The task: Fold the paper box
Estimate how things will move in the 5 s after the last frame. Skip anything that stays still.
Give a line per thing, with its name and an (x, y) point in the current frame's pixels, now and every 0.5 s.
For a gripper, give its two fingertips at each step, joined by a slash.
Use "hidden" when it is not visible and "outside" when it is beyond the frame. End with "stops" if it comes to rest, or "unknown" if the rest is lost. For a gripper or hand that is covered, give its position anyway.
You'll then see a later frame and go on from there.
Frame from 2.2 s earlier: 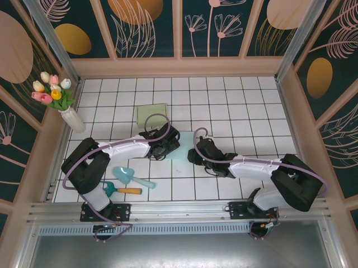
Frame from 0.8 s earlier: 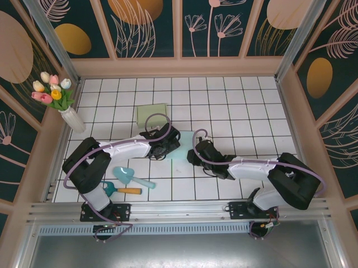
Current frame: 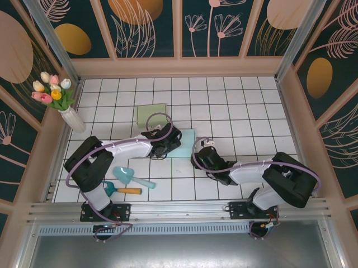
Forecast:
robot's left gripper: (161, 150)/(174, 143) (162, 148)/(175, 141) (163, 147)/(175, 140) (163, 146)/(175, 139) (163, 146)/(175, 139) (164, 146)/(175, 139) (162, 152)/(175, 145) (161, 129)/(180, 129) (167, 123)/(182, 127) (173, 125)/(186, 128) (180, 124)/(191, 126)
robot's right gripper: (194, 155)/(199, 156) (195, 155)/(200, 155) (193, 153)/(196, 153) (191, 150)/(193, 150) (182, 151)/(184, 151) (181, 148)/(182, 148) (189, 143)/(190, 144) (196, 143)/(197, 143) (199, 146)/(199, 146) (195, 143)/(196, 143) (195, 143)/(195, 143)

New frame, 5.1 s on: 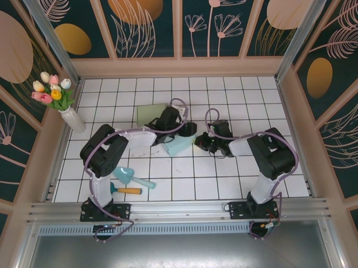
light blue paper box: (178, 140) (178, 140) (178, 140) (178, 140) (178, 140) (178, 141) (178, 143) (180, 143) (182, 141) (184, 137) (188, 129)
robot's left gripper: (185, 126)/(195, 128) (171, 127)/(185, 127) (150, 135)/(165, 135) (157, 137)/(170, 136) (158, 140)/(168, 138) (158, 142)/(169, 140) (159, 149)/(170, 146) (155, 135)/(169, 131) (158, 149)/(169, 145) (163, 148)/(174, 143) (169, 147)/(181, 143)
robot's right gripper: (195, 143)/(195, 143) (203, 142)/(203, 142) (188, 157)/(188, 157) (175, 157)/(175, 157) (174, 157)/(174, 158) (175, 158)/(175, 158) (176, 161)/(176, 161) (186, 149)/(190, 151) (197, 131)/(206, 131) (194, 130)/(202, 130) (193, 132)/(199, 132)

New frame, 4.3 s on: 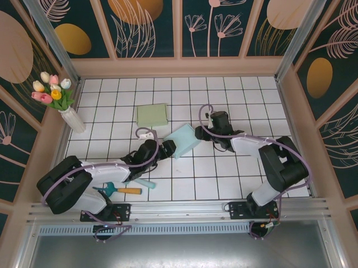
light blue paper box: (183, 141) (186, 133) (190, 124) (194, 116) stops
robot's left gripper: (162, 148)/(173, 144) (164, 151)/(176, 146) (177, 130)/(190, 127) (179, 113)/(191, 111) (168, 112)/(186, 109) (107, 133)/(129, 129) (78, 137)/(101, 128) (87, 136)/(108, 129) (88, 129)/(108, 123) (90, 124)/(110, 119) (90, 125)/(110, 119)
robot's right gripper: (197, 131)/(206, 131) (192, 134)/(200, 134) (203, 127)/(209, 128) (203, 116)/(210, 118) (208, 114)/(223, 116) (241, 124)/(261, 129) (244, 123)/(264, 128) (243, 122)/(263, 125) (243, 122)/(262, 125) (244, 119)/(263, 123) (244, 119)/(263, 123)

